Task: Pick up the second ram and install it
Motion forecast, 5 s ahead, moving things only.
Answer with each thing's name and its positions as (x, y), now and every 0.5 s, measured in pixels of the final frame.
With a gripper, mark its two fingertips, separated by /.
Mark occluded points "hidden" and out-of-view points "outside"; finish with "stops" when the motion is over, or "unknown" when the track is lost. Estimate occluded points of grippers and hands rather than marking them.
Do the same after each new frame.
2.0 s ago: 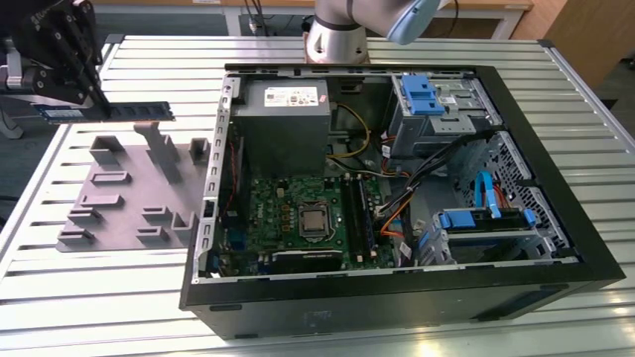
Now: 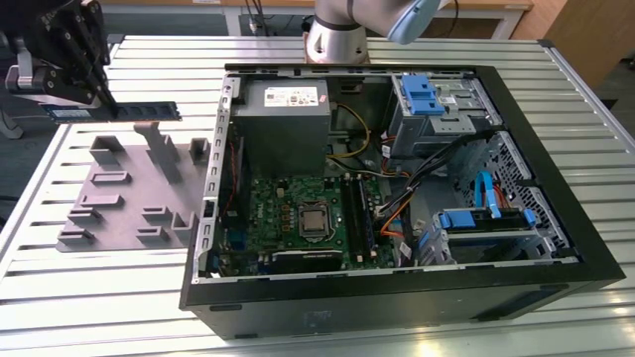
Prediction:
blue RAM stick: (112, 113) (114, 113) (117, 112) (119, 112) (122, 112) (126, 112) (129, 112) (133, 112) (139, 112) (143, 112) (147, 111)
gripper: (107, 116)/(106, 119) (109, 116)/(108, 119) (112, 116)/(111, 119) (114, 116)/(113, 119) (116, 116)/(115, 119) (119, 116)/(118, 119) (123, 116)/(122, 119) (128, 116)/(127, 119) (134, 116)/(133, 119) (138, 116)/(137, 118) (142, 116)/(141, 118)

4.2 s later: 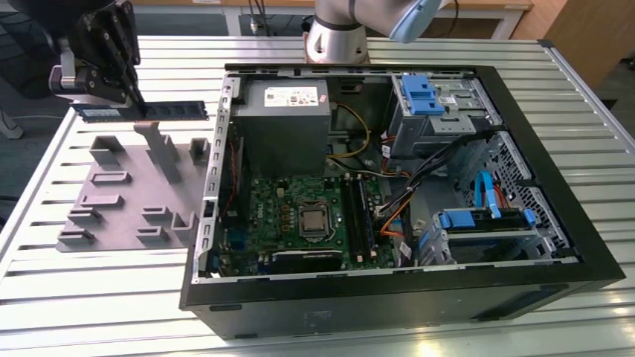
blue RAM stick: (141, 112) (145, 112) (149, 111) (154, 111) (160, 111) (165, 111) (170, 111) (175, 111) (180, 111) (185, 111) (190, 111)
gripper: (136, 116)/(135, 118) (140, 116)/(139, 118) (143, 116)/(143, 118) (148, 115)/(147, 118) (153, 115)/(152, 118) (159, 115)/(158, 118) (164, 115)/(164, 118) (170, 115)/(169, 118) (175, 115)/(174, 118) (180, 115)/(179, 118) (185, 115)/(184, 118)

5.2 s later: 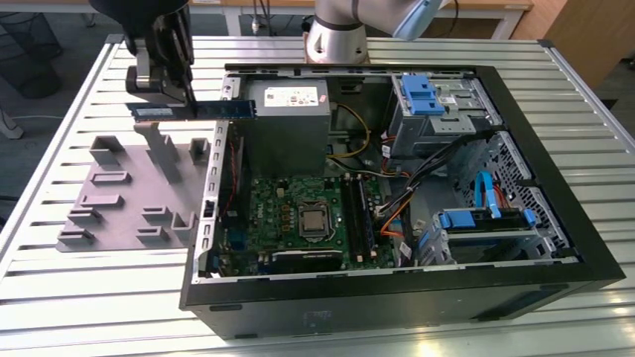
blue RAM stick: (192, 111) (197, 111) (202, 110) (207, 110) (213, 110) (222, 110) (233, 110) (244, 110) (255, 110) (262, 110) (271, 110)
gripper: (186, 115)/(186, 118) (191, 115)/(191, 118) (196, 115)/(195, 117) (200, 115)/(199, 117) (206, 115)/(206, 117) (216, 114)/(215, 117) (226, 114)/(226, 117) (237, 114)/(236, 117) (246, 114)/(246, 117) (255, 114)/(255, 116) (264, 114)/(264, 116)

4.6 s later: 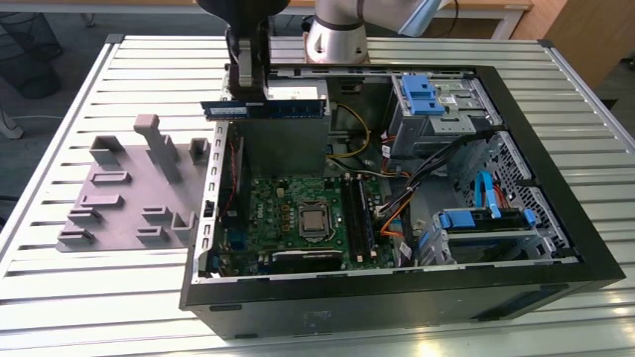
blue RAM stick: (264, 110) (273, 110) (281, 109) stops
gripper: (257, 114)/(257, 116) (266, 114)/(266, 116) (275, 114)/(275, 116) stops

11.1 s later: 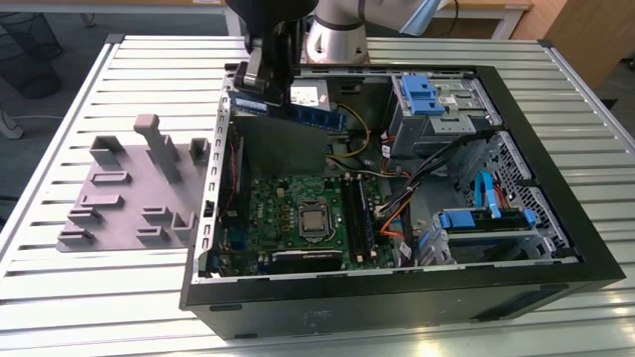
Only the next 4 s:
blue RAM stick: (286, 111) (286, 112) (289, 113) (293, 113) (298, 114) (300, 115) (302, 117) (304, 118) (307, 120)
gripper: (278, 114)/(277, 116) (279, 114)/(277, 116) (279, 114)/(278, 117) (285, 114)/(283, 117) (291, 115)/(289, 117) (291, 115)/(289, 118) (292, 117)/(290, 119) stops

